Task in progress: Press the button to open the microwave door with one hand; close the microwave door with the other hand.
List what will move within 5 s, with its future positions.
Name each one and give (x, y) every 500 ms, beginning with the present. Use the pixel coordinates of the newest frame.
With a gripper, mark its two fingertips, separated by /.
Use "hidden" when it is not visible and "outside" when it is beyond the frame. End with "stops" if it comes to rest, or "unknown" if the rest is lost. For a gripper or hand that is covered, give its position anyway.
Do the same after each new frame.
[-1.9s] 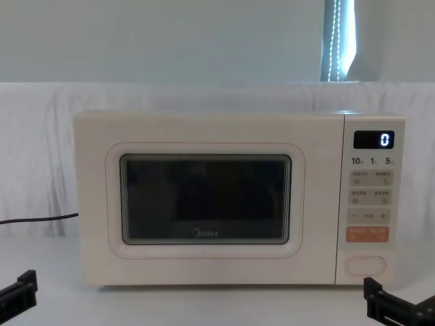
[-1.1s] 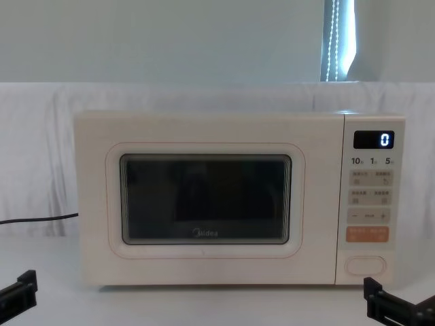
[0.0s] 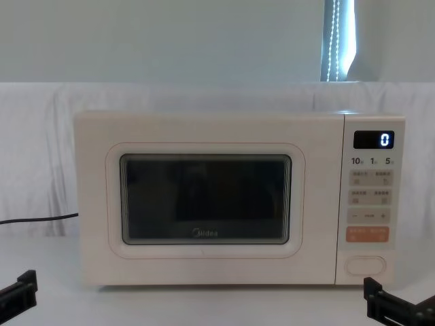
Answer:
right gripper: (369, 285)/(434, 270) (369, 285)/(434, 270) (369, 285)/(434, 270) (373, 284)/(434, 270) (383, 282)/(427, 273) (400, 280)/(417, 276) (402, 276)/(410, 275) (395, 275)/(402, 274) (388, 274)/(395, 273) (381, 269)/(388, 268) (375, 267)/(381, 266)

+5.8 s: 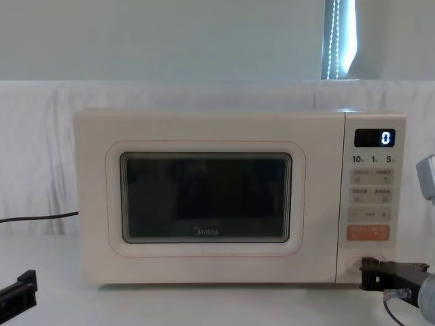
cream microwave door with window: (210, 199) (210, 199) (210, 199) (210, 199) (210, 200) (207, 208) (184, 221) (157, 225) (152, 225) stops
right gripper: (365, 264)/(370, 264) (367, 262)/(372, 262) (368, 262)/(373, 261) (368, 263)/(373, 262) (367, 263)/(373, 262) (366, 263)/(372, 262) (370, 263)/(375, 262) (378, 263)/(384, 263) (390, 267)/(397, 267) (403, 271)/(409, 270) (409, 273)/(416, 272)

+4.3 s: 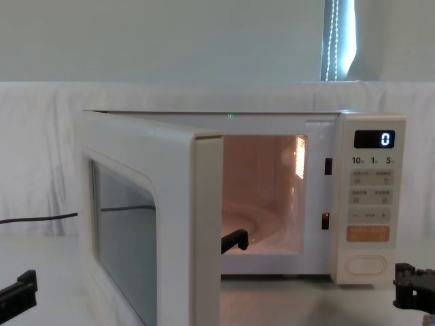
left gripper: (31, 278)/(0, 278) (31, 278)/(0, 278) (31, 278)/(0, 278) (31, 278)/(0, 278) (31, 278)/(0, 278) (31, 278)/(0, 278) (31, 278)/(0, 278) (31, 278)/(0, 278) (19, 277)/(0, 278) (9, 277)/(0, 278) outside
right gripper: (399, 270)/(406, 270) (408, 271)/(415, 270) (411, 275)/(419, 274) (422, 280)/(430, 279) (423, 279)/(431, 279) (419, 278)/(432, 279) (407, 278)/(433, 279) (395, 278)/(434, 280) stops

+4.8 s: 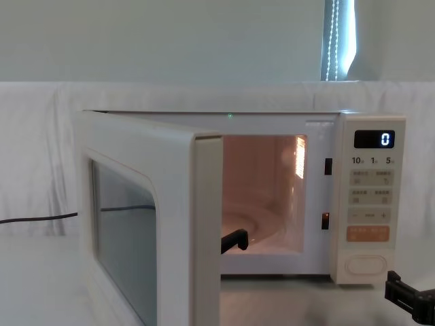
cream microwave door with window: (152, 225) (152, 225) (152, 225) (152, 225) (152, 225) (184, 221) (212, 216) (217, 209) (215, 204) (213, 202) (212, 200)
left gripper: outside outside (43, 219)/(36, 219) (66, 169)/(59, 170) (101, 145)/(94, 146) (140, 146)/(133, 146) (177, 146)/(171, 146) (204, 143)/(198, 143) (220, 135)/(213, 135) (232, 134)/(226, 134) (237, 135)/(230, 135)

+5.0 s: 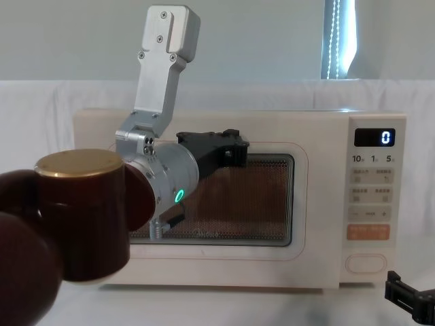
left gripper: (237, 135)/(230, 135) (239, 136)/(232, 136) (241, 134)/(235, 134) (236, 139)/(230, 139) (231, 145)/(224, 145) (206, 165)/(200, 165) (161, 198)/(154, 198) (113, 230)/(106, 230) (81, 254)/(73, 255) (78, 256)/(70, 256) (75, 257)/(67, 258)

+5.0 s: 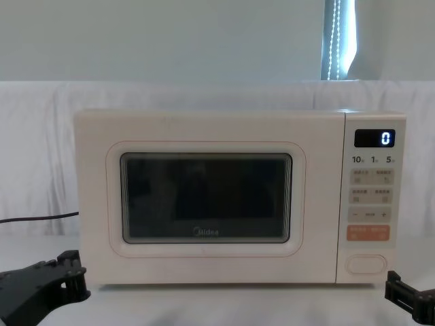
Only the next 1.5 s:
left gripper: (75, 257)/(67, 258) (77, 257)/(67, 257) (94, 254)/(56, 257) (108, 253)/(42, 258)

